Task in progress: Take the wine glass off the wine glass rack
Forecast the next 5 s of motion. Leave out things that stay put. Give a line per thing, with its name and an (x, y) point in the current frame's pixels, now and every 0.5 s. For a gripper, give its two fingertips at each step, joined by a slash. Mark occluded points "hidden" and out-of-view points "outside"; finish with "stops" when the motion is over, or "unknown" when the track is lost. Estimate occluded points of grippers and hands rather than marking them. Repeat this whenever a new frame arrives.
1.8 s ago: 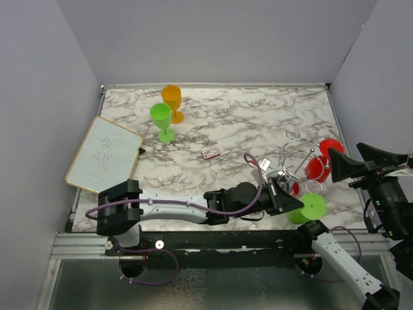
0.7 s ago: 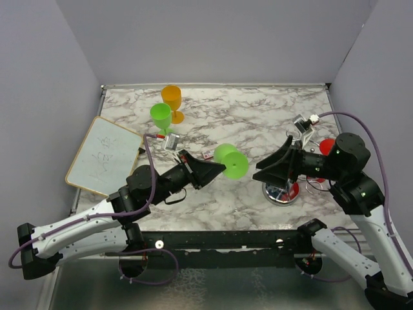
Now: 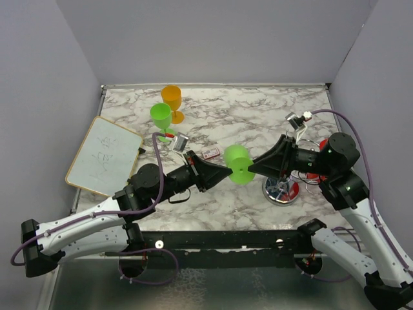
green plastic wine glass: (239, 163) (240, 161) (245, 145) (253, 135) (252, 148) (250, 152) (245, 154) (240, 158) (206, 145) (171, 140) (162, 140)
robot's left gripper: (232, 170)/(232, 170) (234, 169)/(234, 169) (229, 163)/(234, 169) (214, 153)/(222, 163) (217, 142)/(230, 148) (225, 147)/(238, 151) (223, 153)/(232, 155) (221, 152)/(221, 152) (189, 140)/(189, 140) (156, 137)/(156, 137) (147, 140)/(147, 140)
robot's right gripper: (249, 166)/(249, 164) (247, 167)/(248, 166) (251, 163)/(251, 163) (263, 166)/(263, 166) (265, 169)/(265, 169) (265, 168)/(265, 168) (260, 169)/(260, 169) (259, 169)/(258, 167) (251, 167)/(258, 141) (256, 73)/(282, 63) (244, 103)/(268, 96)

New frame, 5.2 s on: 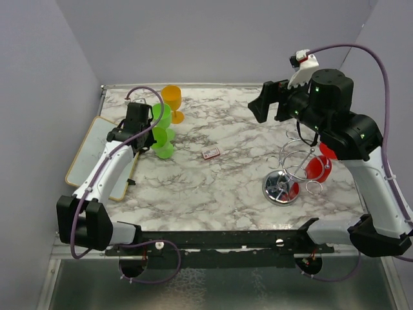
robot's left gripper: (148, 140)/(148, 140) (146, 138)/(150, 138) (138, 132)/(156, 129) (153, 120)/(173, 119) (201, 142)/(215, 150) (202, 153)/(216, 164) (204, 159)/(218, 171) stops
robot's right gripper: (250, 103)/(275, 96) (251, 107)/(277, 100) (256, 106)/(283, 100) (268, 105)/(296, 99) (303, 110)/(331, 113) (318, 122)/(346, 130) (320, 134)/(348, 143) (320, 140)/(348, 149) (320, 142)/(347, 153) stops

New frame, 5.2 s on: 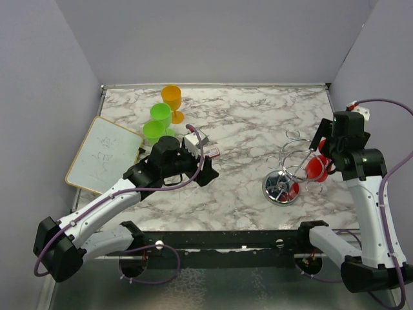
red plastic wine glass: (323, 161) (323, 161) (327, 160) (332, 160) (339, 154) (336, 126) (285, 84) (246, 104) (241, 117) (241, 127) (237, 130)
robot's left gripper: (205, 160)/(219, 174) (205, 160)/(219, 174) (205, 160)/(219, 173) (205, 160)/(219, 173) (205, 160)/(219, 174) (204, 160)/(218, 174) (198, 154)/(214, 166) (198, 122)/(213, 133) (211, 130)/(217, 134) (220, 131)/(220, 132) (219, 135)/(219, 135)
robot's right gripper: (320, 143)/(343, 152) (322, 143)/(343, 151) (327, 141)/(348, 149) (332, 142)/(354, 150) (336, 136)/(358, 144) (338, 109)/(361, 117) (298, 65)/(313, 73) (272, 87)/(275, 95) (276, 98)/(274, 103) (274, 106)/(270, 111) (274, 115)/(271, 119)

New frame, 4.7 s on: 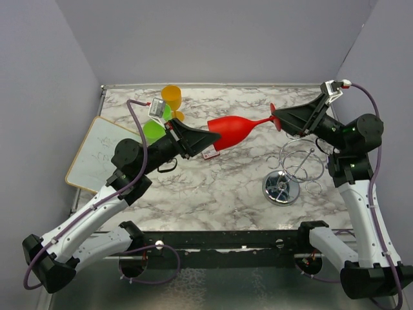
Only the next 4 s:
red plastic wine glass: (241, 129) (234, 131) (197, 154) (161, 164) (145, 159) (148, 161) (151, 159) stops
robot's left gripper: (220, 133)/(220, 133) (216, 137)/(216, 137) (191, 156)/(191, 156) (169, 172)/(169, 172) (156, 160)/(156, 160) (158, 162)/(158, 162) (153, 159)/(162, 161) (143, 130)/(166, 133) (105, 88)/(137, 96)
robot's right gripper: (274, 111)/(270, 116) (274, 114)/(276, 117) (315, 101)/(336, 99) (339, 107)/(370, 107) (342, 112)/(375, 112) (341, 114)/(374, 114) (340, 114)/(374, 114) (319, 117)/(349, 113) (330, 120)/(361, 116)

